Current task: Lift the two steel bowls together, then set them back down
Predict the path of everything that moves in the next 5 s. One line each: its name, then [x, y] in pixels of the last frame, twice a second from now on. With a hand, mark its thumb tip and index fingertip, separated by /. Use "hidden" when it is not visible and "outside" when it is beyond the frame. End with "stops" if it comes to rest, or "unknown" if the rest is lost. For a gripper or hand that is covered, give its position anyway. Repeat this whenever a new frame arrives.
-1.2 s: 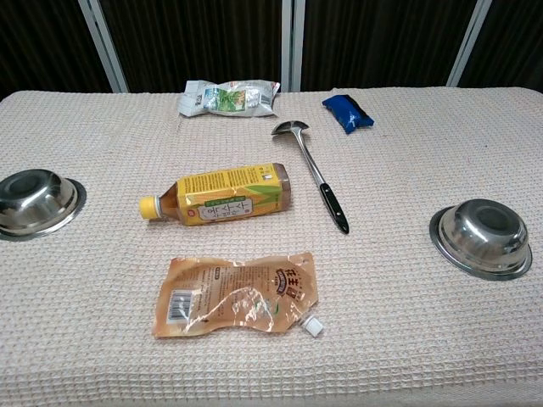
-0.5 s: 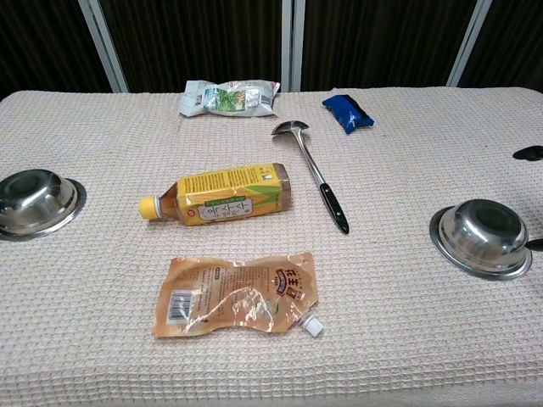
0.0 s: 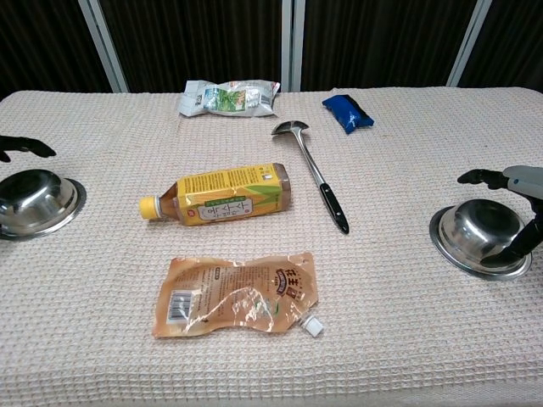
steel bowl: [34, 204] [32, 207] [34, 172] [66, 78] [122, 2] [156, 15] [154, 15] [77, 37] [35, 113] [16, 187] [31, 203]
steel bowl: [481, 239] [481, 240] [478, 213] [426, 128] [312, 33] [195, 13] [206, 15] [273, 31] [393, 124] [492, 215] [488, 226]
left hand: [2, 229]/[56, 154] [16, 236]/[65, 177] [29, 197]/[55, 137] [61, 96]/[66, 46] [114, 1]/[120, 0] [171, 5]/[157, 0] [168, 8]/[157, 0] [94, 45]/[79, 0] [37, 130]/[51, 76] [0, 199]/[44, 145] [0, 182]/[52, 120]
right hand: [480, 262]/[457, 180] [472, 260]/[453, 192] [464, 229]/[456, 174] [422, 129]/[426, 88] [328, 6]/[338, 0] [223, 0]/[213, 0] [233, 0]/[225, 0] [281, 5]/[291, 0] [386, 118]/[389, 86] [481, 231]/[472, 166] [497, 228]/[494, 134]

